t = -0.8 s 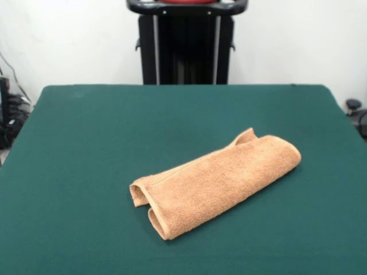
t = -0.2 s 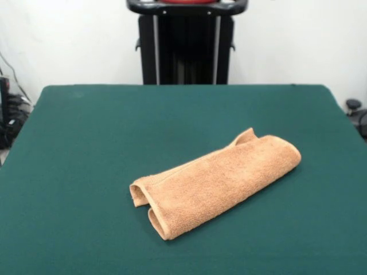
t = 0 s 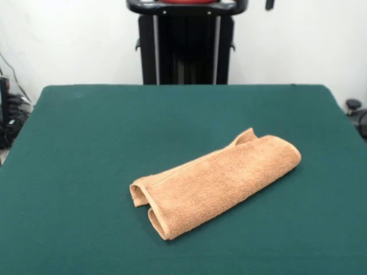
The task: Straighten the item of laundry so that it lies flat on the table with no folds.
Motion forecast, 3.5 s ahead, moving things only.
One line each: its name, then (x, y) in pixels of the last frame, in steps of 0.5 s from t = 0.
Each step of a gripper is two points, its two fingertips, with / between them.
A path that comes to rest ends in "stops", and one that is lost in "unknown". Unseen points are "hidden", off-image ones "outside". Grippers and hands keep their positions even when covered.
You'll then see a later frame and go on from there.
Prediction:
gripper: (269, 7)/(247, 7) (258, 53)/(238, 54) (249, 89)/(231, 89) (241, 102)/(223, 103) (240, 111)/(222, 112) (255, 126)/(235, 127) (254, 135)/(235, 137) (250, 140)/(232, 142)

